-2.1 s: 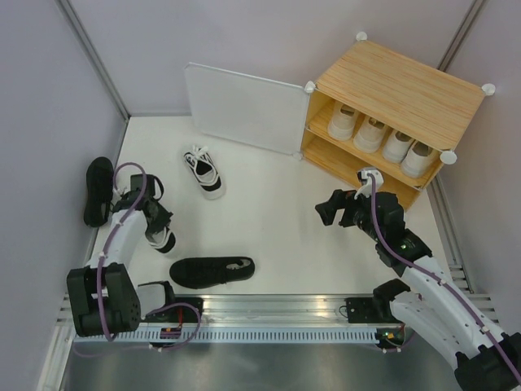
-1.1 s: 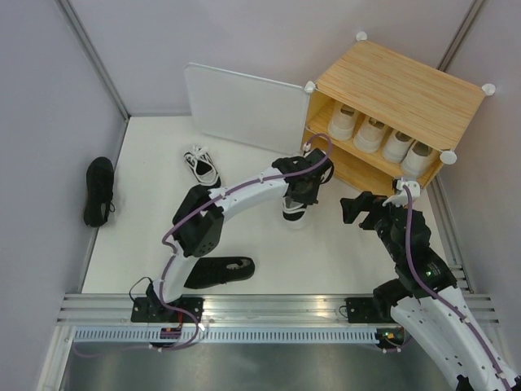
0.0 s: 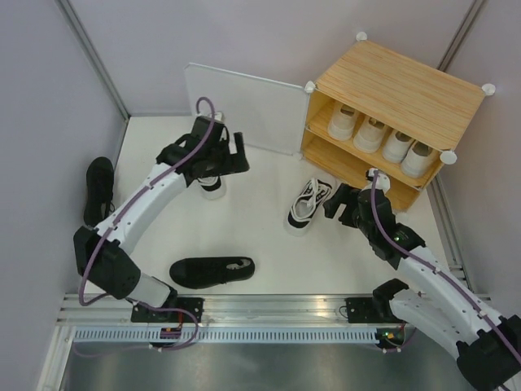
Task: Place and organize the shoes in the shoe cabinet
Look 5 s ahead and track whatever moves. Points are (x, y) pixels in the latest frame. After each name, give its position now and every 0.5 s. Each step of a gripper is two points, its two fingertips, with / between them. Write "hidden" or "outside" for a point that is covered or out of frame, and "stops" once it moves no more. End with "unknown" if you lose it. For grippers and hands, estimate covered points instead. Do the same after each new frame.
black and white sneaker: (309, 204) (309, 204) (308, 205) (307, 200) (318, 169) (318, 161) (319, 158) (319, 158) (320, 156) (323, 149) (326, 142)
robot's left gripper: (222, 171)/(249, 167) (165, 204)/(192, 195) stops
robot's right gripper: (325, 203)/(348, 210) (307, 212)/(330, 220) (305, 212)/(313, 216) (317, 208)/(317, 208) (327, 179)/(327, 179) (327, 167)/(328, 168) (321, 152)/(334, 162) (309, 167)/(333, 175) (303, 182)/(326, 186) (306, 167)/(324, 171) (312, 157)/(329, 162)

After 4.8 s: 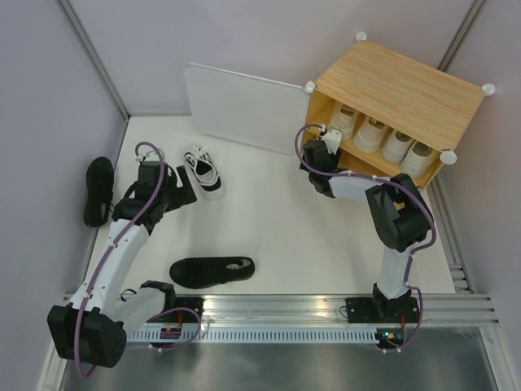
robot's left gripper: (165, 202)/(192, 193) (165, 202)/(193, 193) (165, 202)/(193, 193) (165, 202)/(193, 193) (165, 202)/(192, 193) (165, 202)/(192, 193) (165, 202)/(193, 193) (166, 203)/(193, 194) (175, 208)/(200, 198) (185, 191)/(205, 179) (198, 187)/(201, 185)
robot's right gripper: (311, 159)/(328, 163) (307, 156)/(329, 161) (312, 158)/(330, 162) (313, 162)/(314, 162) (318, 159)/(319, 159) (318, 154)/(318, 154) (315, 154)/(319, 154) (312, 160)/(334, 161) (339, 175)/(368, 177) (346, 193)/(373, 194) (346, 200)/(373, 201)

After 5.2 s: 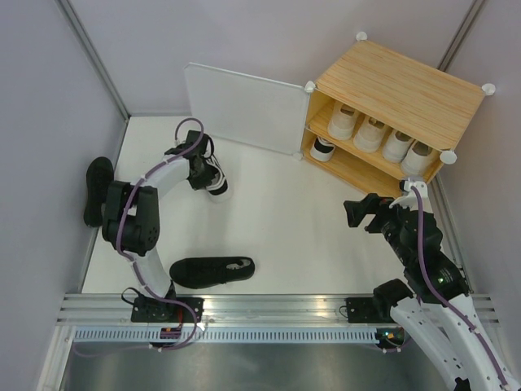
black and white sneaker: (210, 172) (276, 194) (322, 205) (322, 205) (322, 205) (322, 205) (321, 207) (321, 202) (337, 180) (339, 175) (342, 174)
robot's left gripper: (208, 187)/(208, 187) (273, 198)/(273, 198) (303, 210)/(307, 212) (286, 186)/(313, 194) (193, 170)/(221, 164) (165, 200)/(193, 192) (162, 199)/(190, 190) stops
robot's right gripper: (346, 202)/(372, 202) (345, 204)/(371, 205) (345, 206)/(371, 209) (339, 215)/(364, 221) (329, 219)/(352, 226) (319, 206)/(339, 215) (315, 216)/(328, 223) (334, 216)/(334, 216) (348, 194)/(348, 194) (351, 187)/(351, 187) (350, 174)/(361, 183)

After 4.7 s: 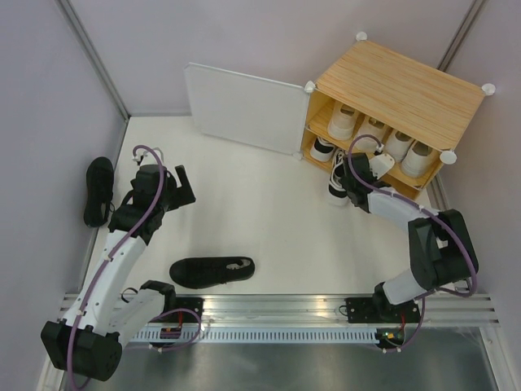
black and white sneaker: (341, 173) (342, 174) (342, 174) (347, 163) (350, 157) (350, 155) (352, 154) (353, 153) stops
robot's right gripper: (349, 178)/(357, 185) (342, 179)/(363, 191) (330, 196)/(352, 203) (336, 181)/(351, 186) (338, 176)/(351, 181) (340, 172)/(350, 176) (352, 173)/(358, 175) (351, 176)/(354, 178) (352, 174)/(355, 177) (352, 172)/(355, 175) (353, 169)/(356, 172)

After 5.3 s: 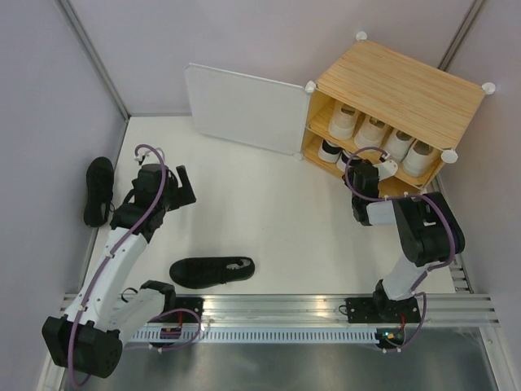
black canvas shoe: (212, 271) (212, 271) (212, 271) (212, 271) (212, 270) (213, 269) (227, 256) (276, 226) (330, 208) (348, 213) (356, 214)
robot's right gripper: (351, 168)/(356, 173) (346, 168)/(360, 177) (330, 184)/(352, 188) (272, 228)/(291, 214) (237, 259)/(248, 242) (236, 271)/(242, 260) (243, 260)/(245, 258) (304, 228)/(305, 228) (348, 224)/(348, 225) (366, 226)/(366, 226) (373, 229)/(373, 229)

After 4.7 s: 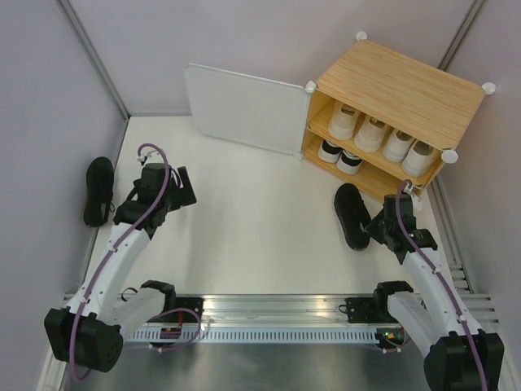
black canvas shoe: (353, 216) (359, 213) (354, 220) (353, 222) (352, 221) (359, 206) (365, 192) (363, 181) (360, 179) (361, 178) (366, 177)
robot's right gripper: (368, 228)/(368, 228) (373, 227)/(373, 227) (356, 233)/(372, 245) (360, 233)/(370, 240) (360, 236)/(361, 236) (369, 224)/(369, 224) (371, 209)/(371, 209) (361, 195)/(361, 195) (353, 192)/(353, 192) (369, 192)/(369, 192) (369, 183)/(378, 187)

